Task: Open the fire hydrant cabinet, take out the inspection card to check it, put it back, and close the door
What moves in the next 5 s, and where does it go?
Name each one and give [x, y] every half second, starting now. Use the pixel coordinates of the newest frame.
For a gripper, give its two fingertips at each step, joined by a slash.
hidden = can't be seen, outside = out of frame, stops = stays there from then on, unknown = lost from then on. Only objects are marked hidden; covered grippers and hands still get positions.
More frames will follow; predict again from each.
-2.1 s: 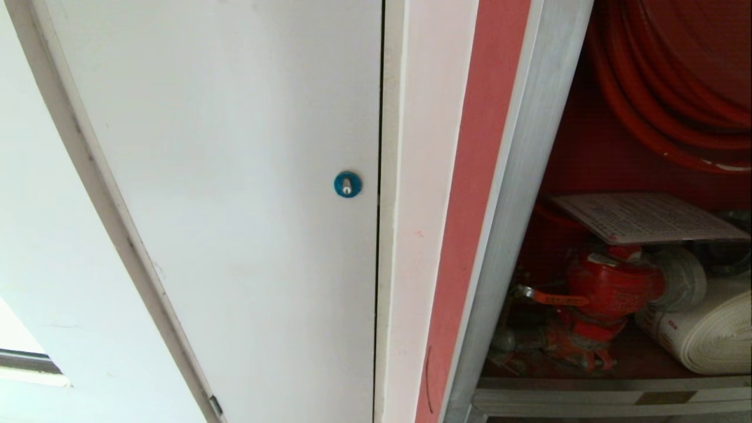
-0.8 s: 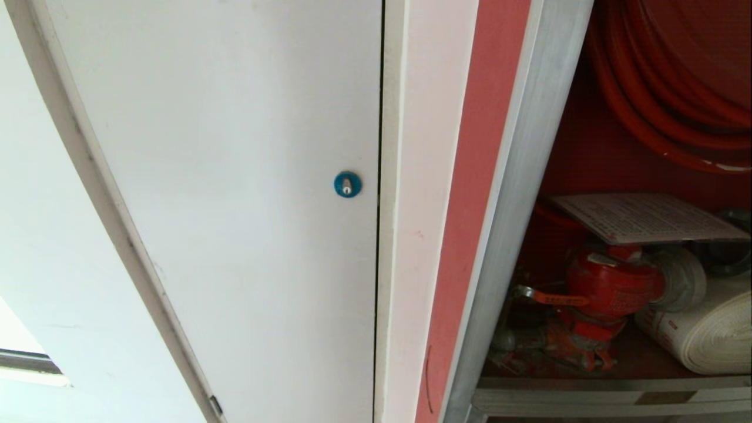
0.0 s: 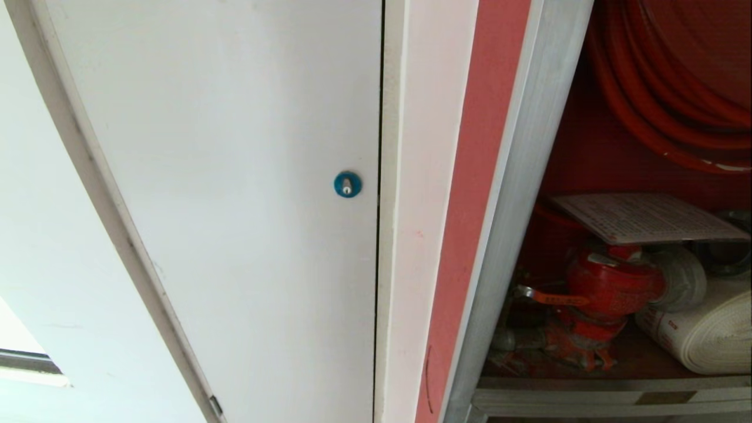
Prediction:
metal-framed frosted glass cabinet door: hidden [691, 308] [655, 214] [629, 159] [617, 146] [605, 132] stops

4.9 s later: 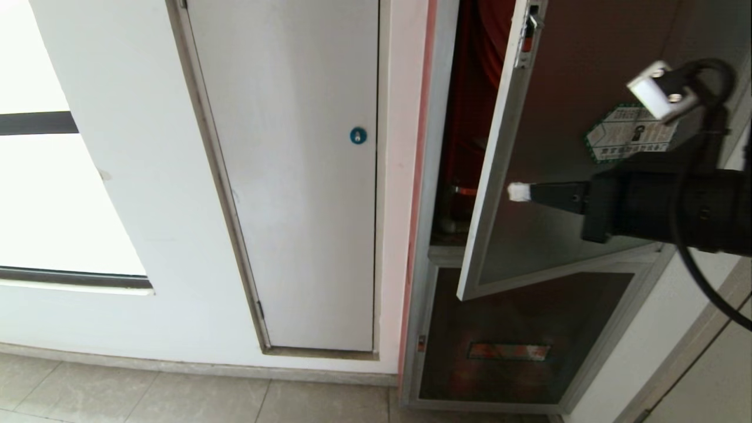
metal-framed frosted glass cabinet door: [604, 132] [604, 132] [604, 132] [604, 132] [604, 132] [604, 132] [604, 132] [607, 132] [611, 133] [619, 134] [631, 136]
black robot gripper with white tips: [509, 194]/[511, 188] [434, 160]/[441, 156] [442, 160]/[449, 159] [451, 148]/[458, 148] [458, 141]/[465, 142] [468, 136]/[475, 137] [475, 133]/[482, 134] [482, 133]/[489, 134] [490, 133]/[497, 135] [503, 132]/[510, 135] [523, 129]/[531, 132]

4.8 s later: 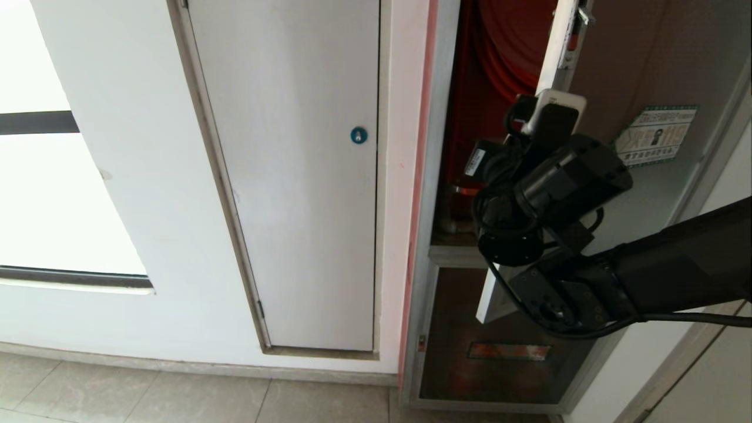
metal-framed frosted glass cabinet door: [626, 135] [638, 138] [643, 140] [646, 142] [650, 143] [650, 143] [657, 148] [667, 158] [677, 174] [686, 205] [693, 240]
black robot gripper with white tips: [515, 132]/[522, 134] [536, 126]/[544, 129] [543, 127]/[552, 130] [546, 130]/[556, 133] [549, 133]/[559, 136] [549, 143]/[558, 146] [562, 151]/[572, 153] [580, 157]/[591, 159] [606, 162]/[616, 165] [638, 173]/[648, 176] [673, 182]/[684, 186]

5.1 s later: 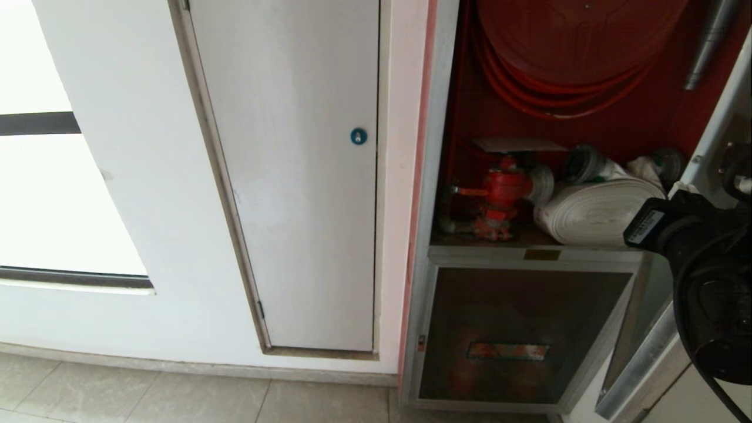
metal-framed frosted glass cabinet door: [694, 244] [702, 258] [707, 264] [711, 270] [715, 257] [717, 240] [718, 228] [719, 222] [719, 219] stops
black robot gripper with white tips: [678, 183]/[689, 187] [708, 189]/[719, 192] outside outside outside outside outside outside outside outside outside

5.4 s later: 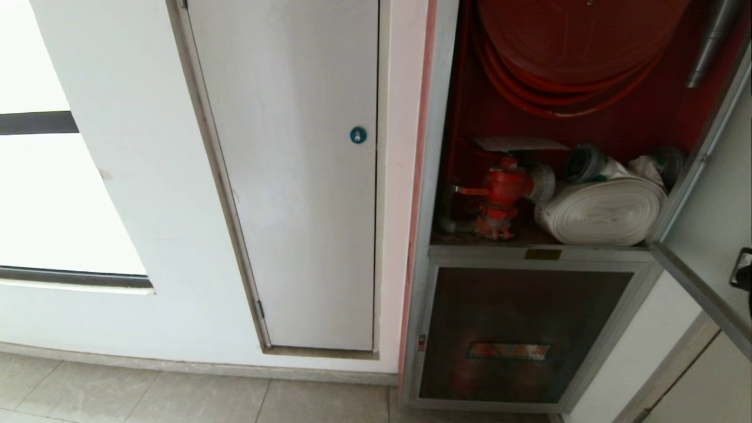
black robot gripper with white tips: [747, 250]/[751, 253] [734, 248]/[743, 250] [725, 247]/[737, 248] outside outside outside outside outside outside outside outside

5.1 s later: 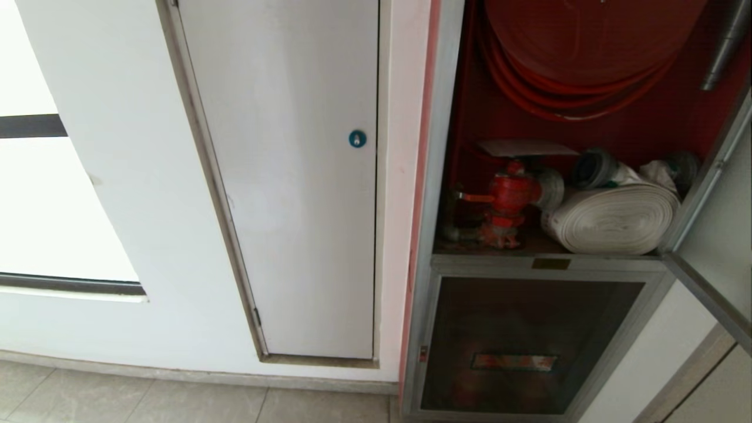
metal-framed frosted glass cabinet door: [723, 229] [734, 271] [741, 294] hidden hidden hidden hidden hidden hidden hidden hidden

